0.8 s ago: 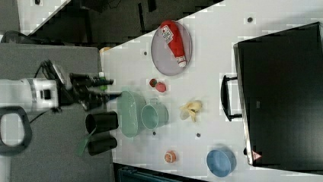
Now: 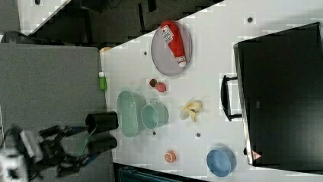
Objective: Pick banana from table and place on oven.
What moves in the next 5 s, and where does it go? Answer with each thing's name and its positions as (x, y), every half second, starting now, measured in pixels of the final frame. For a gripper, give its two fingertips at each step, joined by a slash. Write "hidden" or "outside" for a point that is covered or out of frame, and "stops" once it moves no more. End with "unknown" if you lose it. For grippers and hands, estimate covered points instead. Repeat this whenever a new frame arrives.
peeled plush banana: (191, 110) (191, 110) (191, 110) (191, 110) (191, 110) (179, 106) (160, 101) (146, 98) (192, 100) (237, 103) (267, 106)
black robot gripper: (87, 128)/(97, 155) (130, 116)/(141, 137) (170, 105)/(181, 120) (177, 104)/(186, 118) (184, 104)/(191, 115) (174, 102)/(179, 111) (155, 99)/(159, 106) (141, 95)/(146, 102) (184, 97)/(191, 106) (227, 99)/(236, 109) (250, 98)/(265, 112)

